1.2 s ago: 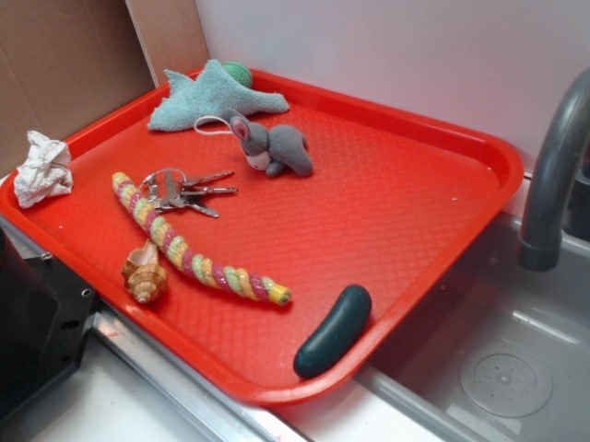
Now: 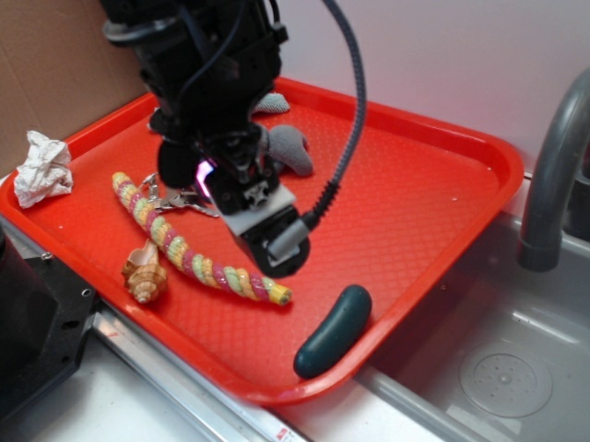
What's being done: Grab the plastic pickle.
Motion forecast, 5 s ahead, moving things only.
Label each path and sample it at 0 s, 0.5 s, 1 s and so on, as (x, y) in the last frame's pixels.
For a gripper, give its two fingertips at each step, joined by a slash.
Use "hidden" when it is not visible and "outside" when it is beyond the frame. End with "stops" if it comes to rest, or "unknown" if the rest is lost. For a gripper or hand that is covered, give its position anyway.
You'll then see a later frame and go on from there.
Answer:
dark green plastic pickle: (334, 331) (334, 331) (334, 331) (318, 325) (313, 321) (314, 322) (319, 325) (318, 324) (311, 316) (311, 312) (311, 311)
robot's right gripper: (241, 203)/(290, 254) (242, 205)/(291, 257) (288, 268)/(340, 328) (281, 336)/(331, 400) (212, 345)/(246, 412) (275, 157)/(313, 206) (317, 192)/(356, 245) (301, 276)/(332, 340) (273, 312)/(301, 376) (283, 296)/(307, 364) (257, 323)/(268, 365)

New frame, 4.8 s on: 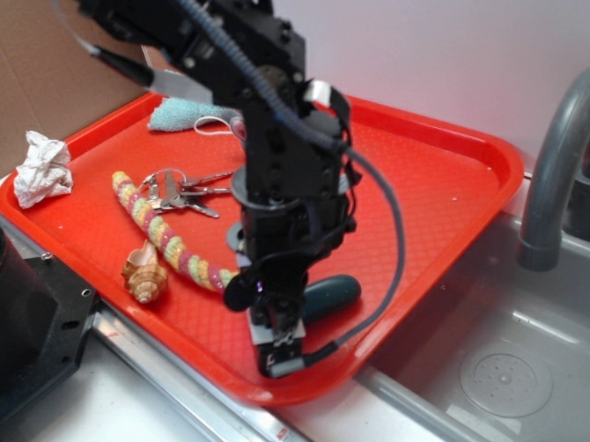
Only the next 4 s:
dark green plastic pickle: (311, 303) (311, 314) (312, 317) (312, 317) (312, 317) (312, 317) (297, 311) (274, 211) (149, 9)
robot's right gripper: (273, 308)/(289, 364) (230, 328)/(235, 353) (315, 205)/(332, 241) (381, 204)/(408, 266) (320, 221)/(341, 294) (311, 271)/(331, 339) (317, 299)/(330, 359) (305, 218)/(324, 265) (161, 10)/(200, 35)

